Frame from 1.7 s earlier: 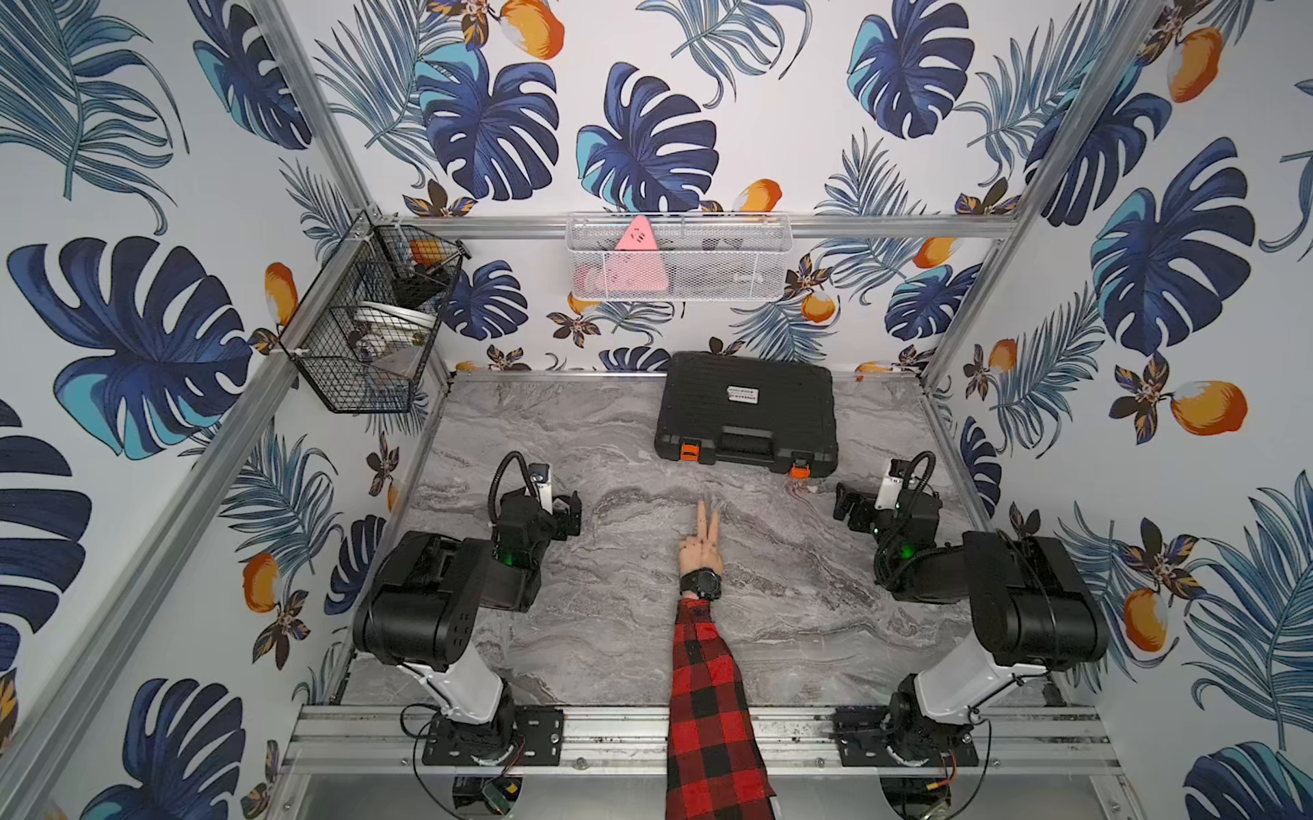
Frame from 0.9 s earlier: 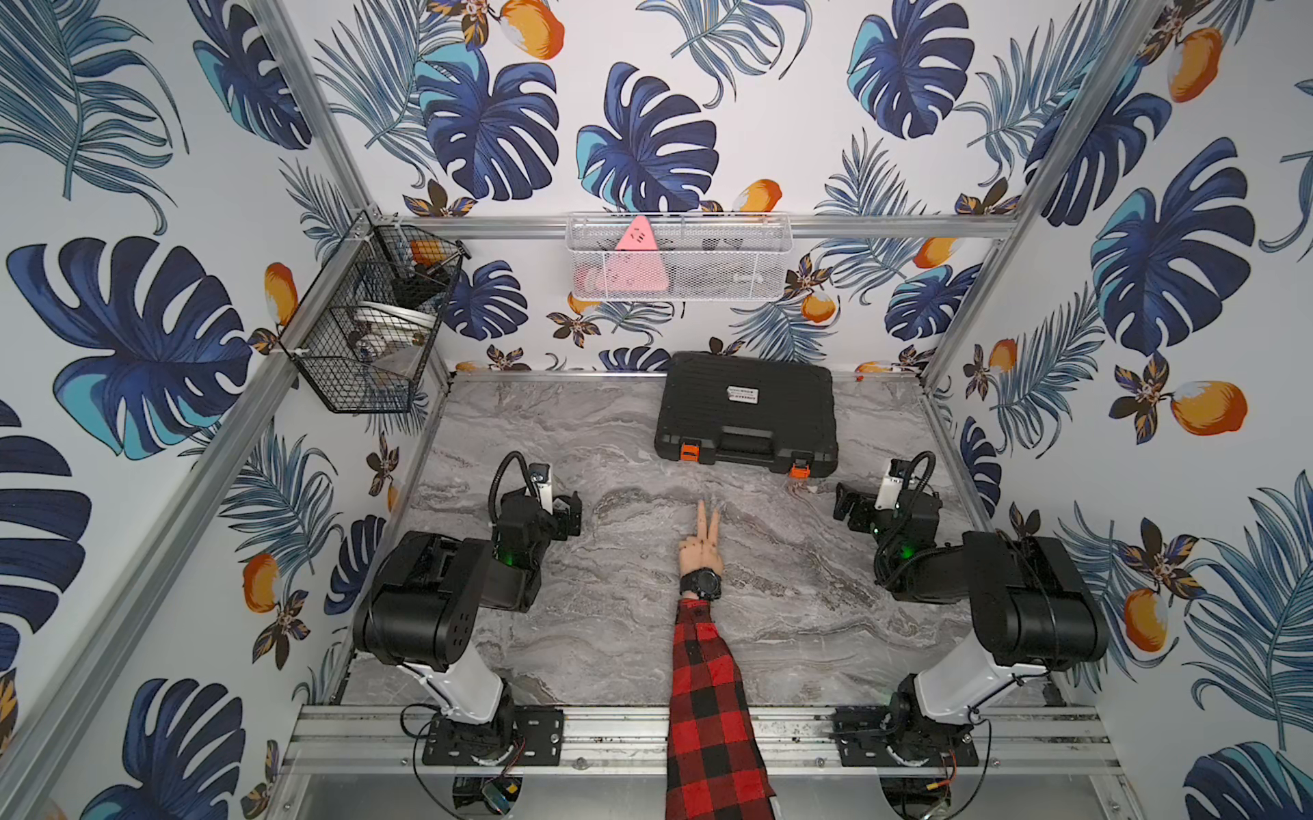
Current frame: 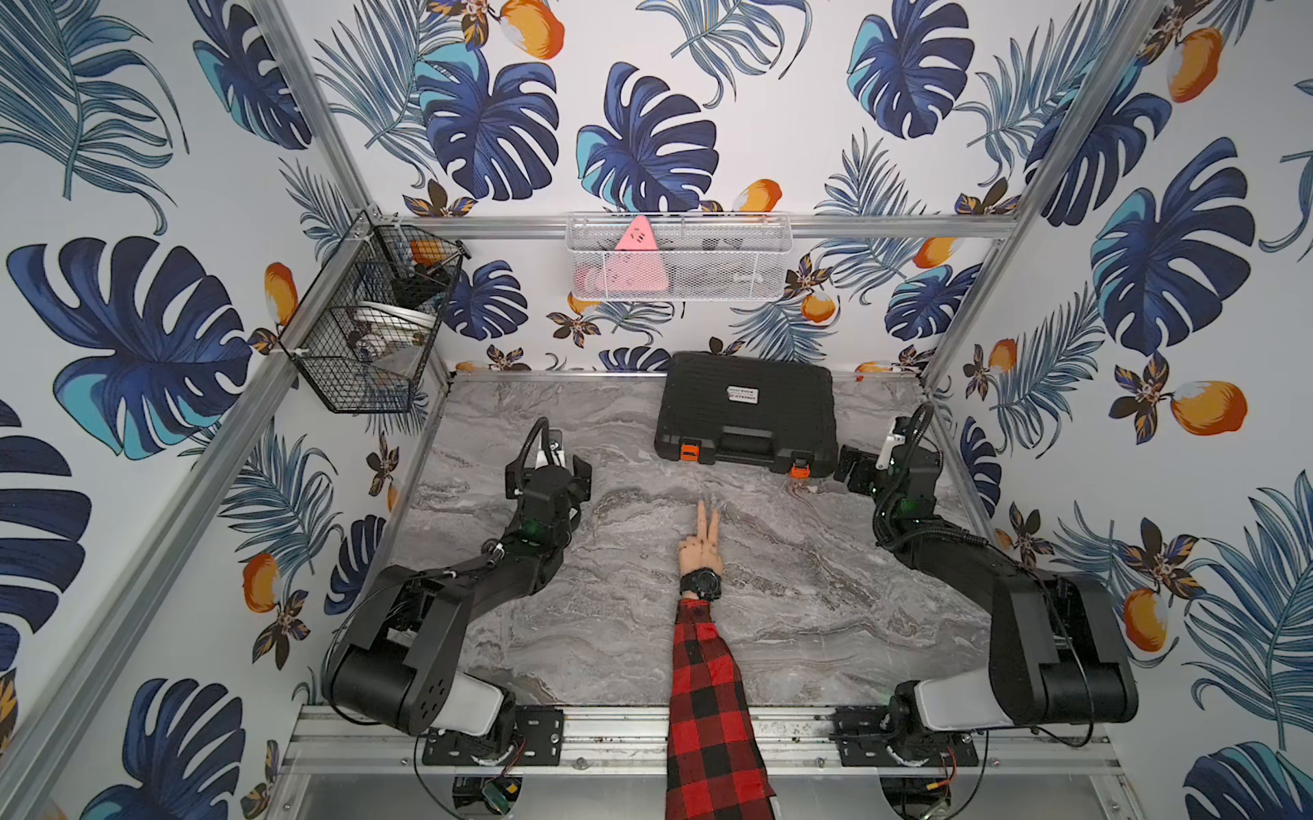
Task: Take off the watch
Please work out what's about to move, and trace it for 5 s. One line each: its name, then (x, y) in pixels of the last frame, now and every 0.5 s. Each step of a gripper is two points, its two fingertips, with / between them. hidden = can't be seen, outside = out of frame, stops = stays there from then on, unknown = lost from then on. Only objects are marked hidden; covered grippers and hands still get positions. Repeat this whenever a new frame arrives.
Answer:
robot's left gripper: (522, 459)/(574, 459) (581, 448)/(634, 453) (630, 505)/(680, 528) (668, 549)/(712, 587) (676, 567)/(722, 607) (679, 566)/(738, 565) (668, 612)/(726, 620) (673, 610)/(728, 618) (681, 614)/(715, 619) (695, 604)/(716, 608) (700, 592)/(720, 597)
robot's right gripper: (844, 448)/(892, 460) (789, 458)/(831, 468) (778, 501)/(819, 513) (778, 509)/(820, 520) (781, 504)/(823, 516) (785, 503)/(829, 514) (785, 504)/(828, 516) (785, 505)/(828, 516) (784, 506)/(827, 518) (783, 506)/(826, 517) (773, 504)/(810, 523)

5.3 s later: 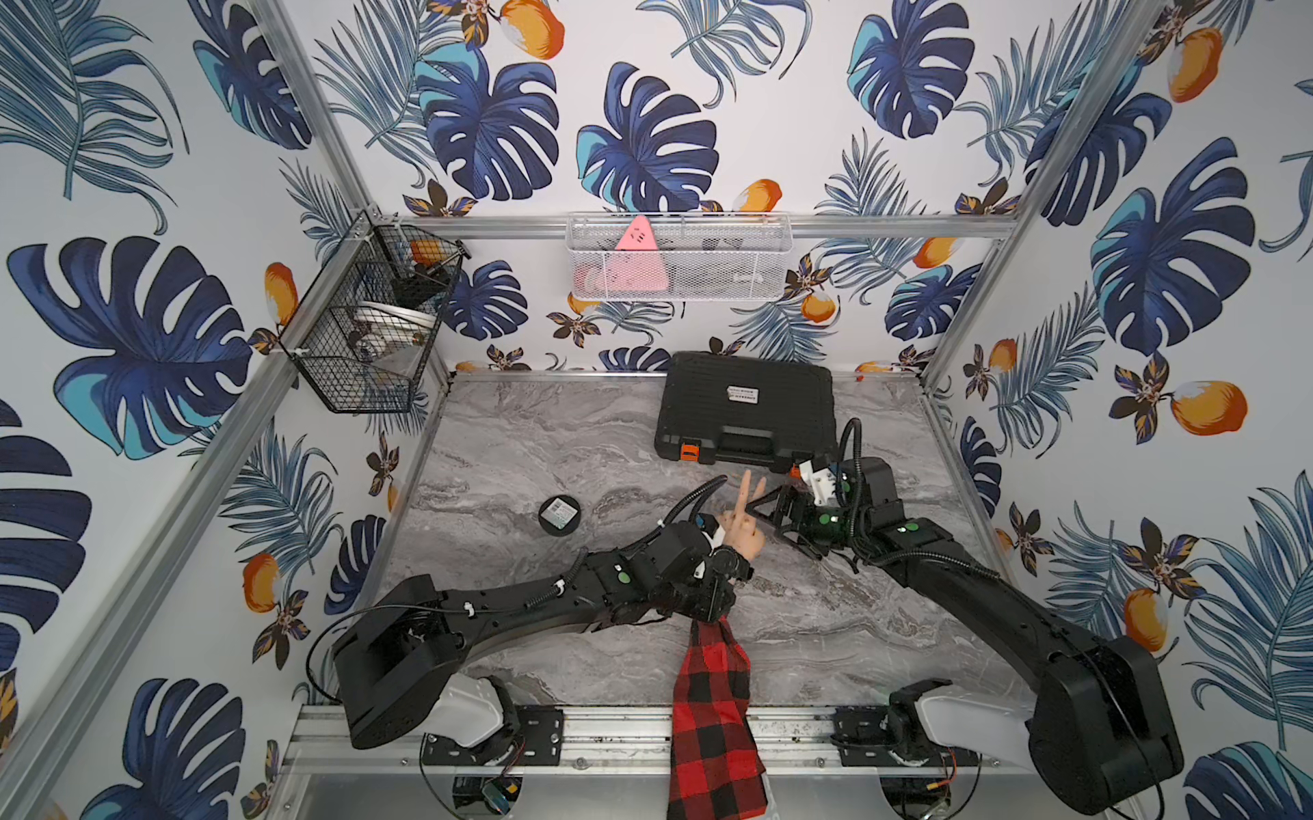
black wristwatch: (730, 564) (730, 564) (728, 562) (736, 568) (738, 581) (748, 597) (734, 598) stops
mannequin arm in red plaid sleeve: (718, 656) (718, 656) (718, 656) (728, 656) (728, 664) (747, 675) stops
robot's left gripper: (715, 592)/(733, 598) (716, 593)/(734, 599) (712, 590)/(732, 596) (692, 574)/(725, 586) (654, 559)/(688, 569) (616, 554)/(652, 561) (610, 558)/(646, 565) (618, 560)/(653, 567) (678, 567)/(714, 571) (714, 571)/(748, 572) (720, 573)/(738, 573)
robot's right gripper: (747, 508)/(774, 532) (717, 524)/(732, 541) (719, 524)/(728, 533) (739, 532)/(753, 542) (745, 544)/(763, 549) (749, 557)/(766, 557) (722, 559)/(748, 559) (711, 546)/(745, 553) (787, 528)/(816, 545) (812, 535)/(840, 553) (814, 535)/(840, 552)

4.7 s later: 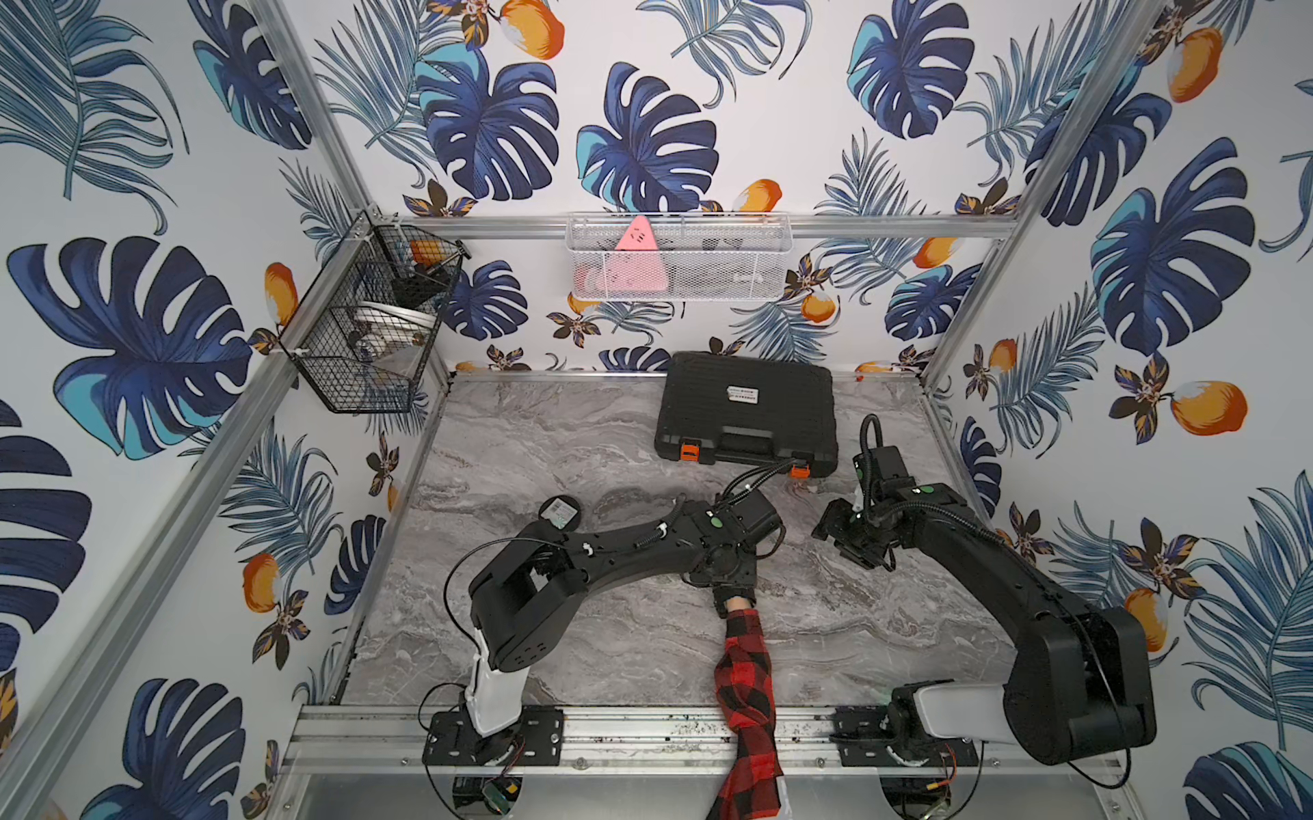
mannequin arm in red plaid sleeve: (743, 674) (737, 676) (731, 676) (722, 671) (718, 670) stops
robot's left gripper: (717, 574)/(747, 575) (720, 572)/(733, 572) (723, 573)/(735, 572) (718, 564)/(734, 561) (693, 558)/(717, 558) (683, 583)/(705, 581) (681, 587)/(698, 581) (681, 579)/(698, 573) (682, 582)/(699, 575) (695, 587)/(712, 579) (699, 585)/(716, 578)
robot's right gripper: (813, 534)/(840, 552) (814, 534)/(840, 551) (816, 535)/(841, 552) (803, 534)/(829, 550) (766, 533)/(795, 537) (733, 573)/(751, 557) (725, 592)/(733, 571) (718, 591)/(722, 572) stops

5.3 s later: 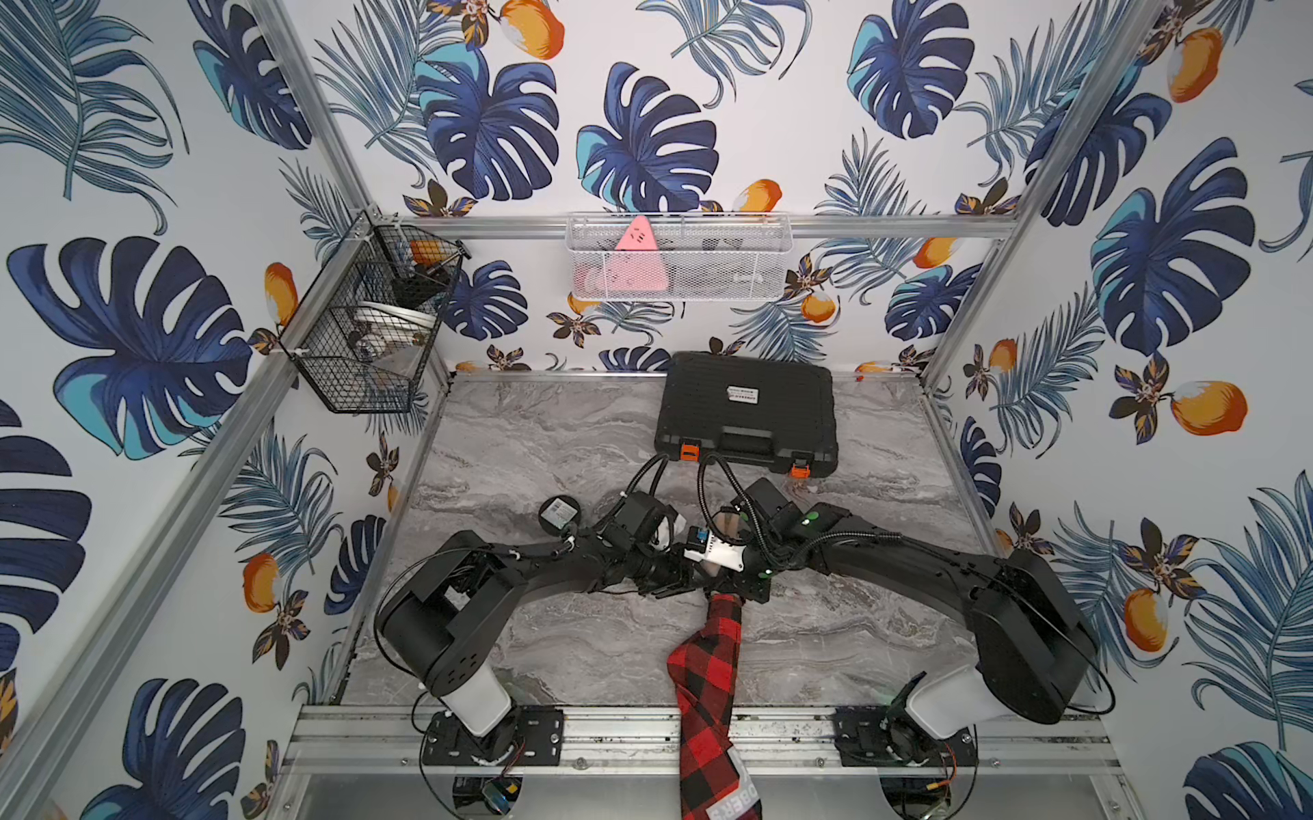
robot's left gripper: (695, 587)/(710, 582) (689, 587)/(702, 584) (675, 589)/(694, 585) (689, 588)/(707, 582) (682, 597)/(700, 592) (679, 584)/(700, 578) (680, 589)/(702, 583) (683, 587)/(704, 582) (678, 596)/(699, 590) (670, 578)/(694, 574) (623, 544)/(647, 537)
robot's right gripper: (718, 589)/(720, 579) (717, 588)/(719, 577) (719, 587)/(721, 576) (716, 587)/(718, 576) (713, 583)/(715, 572) (712, 585)/(714, 575) (712, 587)/(714, 576) (712, 588)/(714, 577) (707, 583)/(709, 573) (700, 566)/(714, 536) (666, 558)/(703, 539)

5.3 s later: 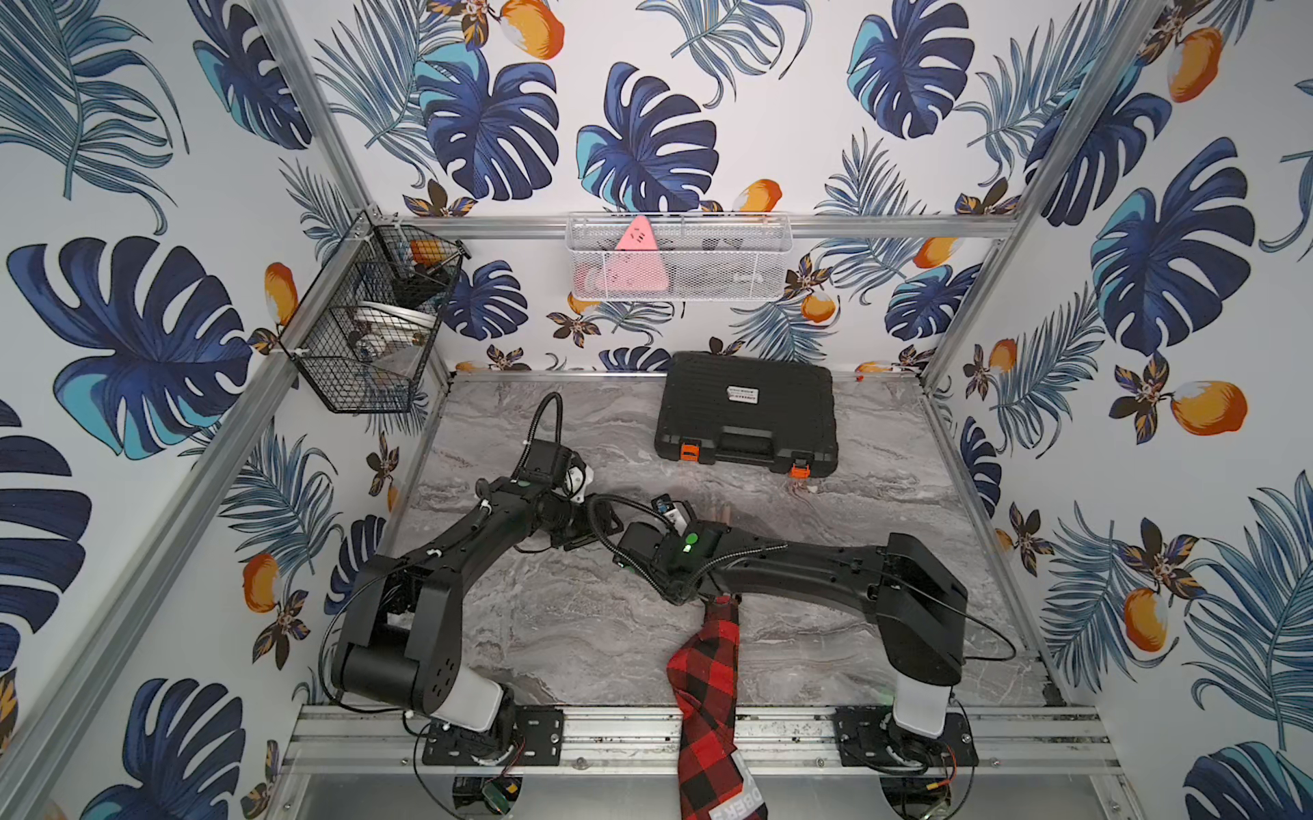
black wristwatch: (716, 582) hidden hidden hidden hidden hidden hidden hidden (689, 586) stops
robot's left gripper: (601, 536)/(624, 528) (600, 535)/(622, 527) (599, 536)/(622, 528) (599, 537)/(622, 528) (599, 538)/(622, 529) (600, 538)/(622, 529) (601, 539)/(623, 530) (600, 536)/(622, 528) (635, 550)/(656, 545) (678, 583)/(701, 581) (676, 593)/(698, 591)
robot's right gripper: (672, 568)/(713, 550) (696, 578)/(726, 566) (710, 582)/(729, 575) (709, 577)/(733, 569) (695, 587)/(736, 571) (705, 578)/(738, 565) (721, 567)/(735, 562) (714, 562)/(716, 561) (708, 561)/(709, 561) (721, 569)/(722, 570) (719, 574)/(720, 574)

